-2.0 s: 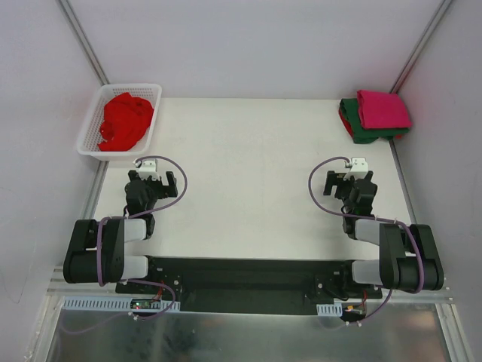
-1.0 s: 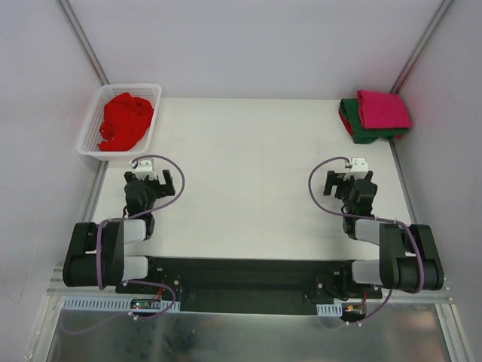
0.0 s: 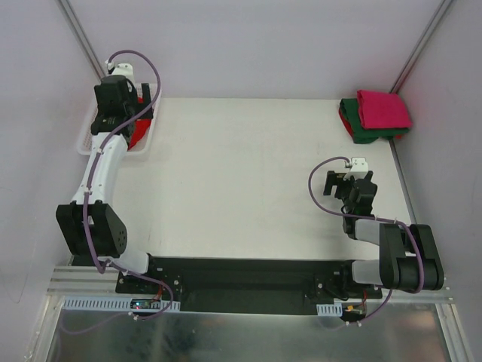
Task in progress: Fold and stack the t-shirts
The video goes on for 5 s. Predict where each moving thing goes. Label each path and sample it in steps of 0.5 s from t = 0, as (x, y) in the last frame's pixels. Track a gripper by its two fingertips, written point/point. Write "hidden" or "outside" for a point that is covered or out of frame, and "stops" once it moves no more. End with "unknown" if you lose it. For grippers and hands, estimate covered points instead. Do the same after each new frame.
red t-shirt: (125, 122) (125, 122) (125, 122) (125, 122) (125, 122) (125, 122) (122, 113) (118, 102) (118, 94) (126, 94) (160, 113)
robot's left gripper: (114, 108)/(143, 107) (102, 121)/(130, 116) (117, 133)/(141, 128) (118, 125)/(141, 119) (116, 128)/(138, 123) (125, 123)/(125, 123) (125, 117)/(125, 117) (96, 53)/(97, 53) (87, 8)/(87, 8) outside (111, 14)/(112, 15)

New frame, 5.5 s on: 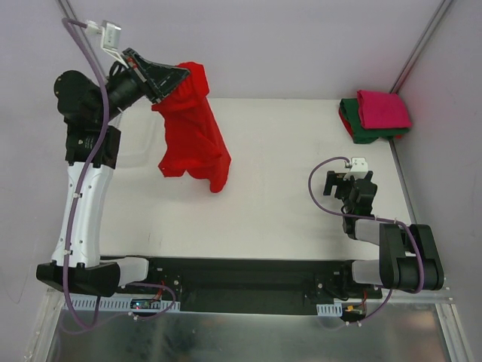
red t-shirt: (192, 132) (232, 162) (230, 187) (232, 189) (231, 192) (231, 192) (232, 192) (232, 191) (230, 196) (226, 205) (224, 209)
robot's left gripper: (187, 67)/(187, 67) (222, 132)/(222, 132) (215, 167)/(215, 167) (216, 175)/(216, 175) (217, 185)/(217, 185) (218, 185)/(218, 185) (219, 184)/(219, 184) (220, 182)/(220, 182) (214, 186)/(214, 186) stops
robot's right gripper: (328, 178)/(352, 177) (328, 178)/(352, 177) (328, 178)/(352, 178) (332, 148)/(359, 151) (288, 168)/(314, 163) (284, 169)/(307, 168) (269, 186)/(288, 180) (256, 199)/(268, 185) (249, 197)/(265, 184) (240, 189)/(255, 178) (240, 198)/(256, 184)

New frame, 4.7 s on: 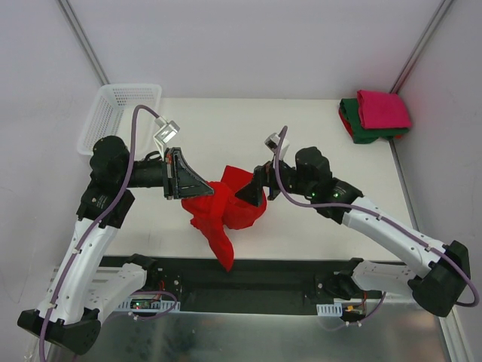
red t-shirt: (224, 209) (224, 209) (224, 209) (224, 209) (224, 209) (225, 209) (242, 210) (259, 212) (265, 218) stops
robot's left gripper: (215, 188)/(215, 188) (215, 187)/(215, 187) (215, 187)/(215, 187) (215, 187)/(215, 187) (216, 188)/(216, 188) (216, 189)/(216, 189) (218, 188)/(218, 188) (228, 183)/(228, 183) (243, 191)/(243, 191) (220, 193)/(239, 196) (205, 200)/(226, 204)
robot's right gripper: (235, 194)/(250, 182) (252, 197)/(271, 182) (250, 205)/(264, 184) (236, 206)/(246, 184) (235, 198)/(236, 195) (242, 197)/(242, 197) (273, 184)/(273, 184) (286, 186)/(286, 186) (285, 197)/(285, 197) stops

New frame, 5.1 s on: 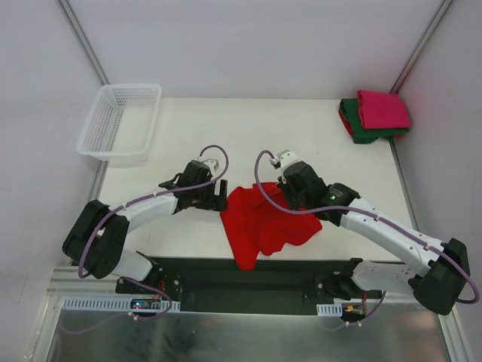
red t-shirt: (266, 219) (266, 219) (267, 219) (266, 219) (260, 219) (258, 220) stops
robot's left gripper: (207, 203)/(227, 206) (217, 200)/(232, 202) (236, 209)/(236, 209) (231, 208)/(231, 208) (215, 204)/(215, 204) (207, 210)/(207, 210) stops
robot's right gripper: (288, 195)/(288, 195) (289, 195)/(289, 195) (291, 195)/(291, 195) (285, 198)/(299, 190) (286, 194)/(301, 187) (286, 186)/(300, 181) (277, 204)/(291, 198) (265, 237)/(278, 229) (258, 222)/(273, 213) (281, 195)/(297, 191) (277, 195)/(293, 191)

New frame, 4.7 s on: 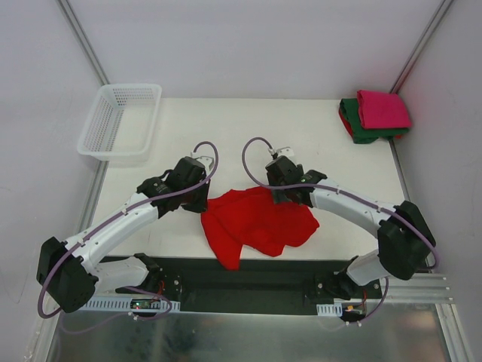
red t-shirt: (256, 222) (256, 222) (256, 222) (256, 220) (258, 200) (266, 175) (278, 156) (279, 149) (273, 167) (267, 185) (264, 198)
robot's left gripper: (208, 207)/(208, 207) (207, 208)/(207, 208) (206, 208)/(206, 208) (205, 207)/(205, 207) (204, 201)/(204, 201) (199, 153)/(199, 153) (201, 113)/(201, 113) (196, 118)/(196, 118) (195, 155)/(195, 155) (194, 163)/(194, 163) (195, 165)/(195, 165)
robot's right gripper: (280, 195)/(295, 191) (277, 195)/(291, 192) (278, 197)/(279, 196) (285, 188)/(285, 188) (307, 169)/(307, 169) (341, 148)/(341, 148) (365, 125)/(365, 125) (344, 132)/(344, 132) (282, 200)/(282, 200) (278, 205)/(285, 203) (277, 220)/(289, 213)

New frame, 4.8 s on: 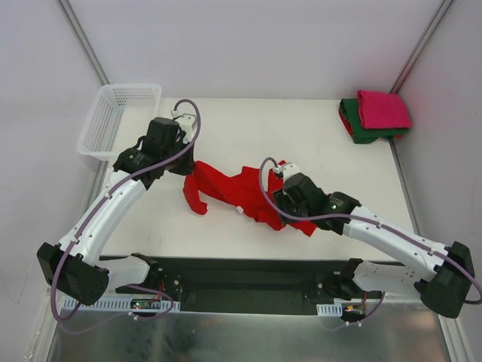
red t-shirt: (264, 198) (264, 198) (264, 198) (264, 198) (264, 198) (264, 197) (264, 196) (258, 181) (245, 160) (240, 176) (232, 188)
robot's left gripper: (195, 165)/(195, 165) (196, 166)/(196, 166) (196, 169)/(196, 169) (196, 169)/(196, 169) (195, 170)/(195, 170) (195, 172)/(195, 172) (194, 173)/(194, 173) (180, 149)/(180, 149) (144, 128)/(144, 128) (116, 136)/(116, 136) (123, 137)/(123, 137)
robot's right gripper: (279, 214)/(290, 208) (275, 238)/(286, 229) (280, 236)/(291, 228) (278, 235)/(288, 227) (277, 238)/(281, 234) (279, 236)/(279, 236) (282, 202)/(282, 202) (319, 164)/(319, 164) (350, 128)/(350, 128) (387, 116)/(387, 116) (359, 126)/(359, 126)

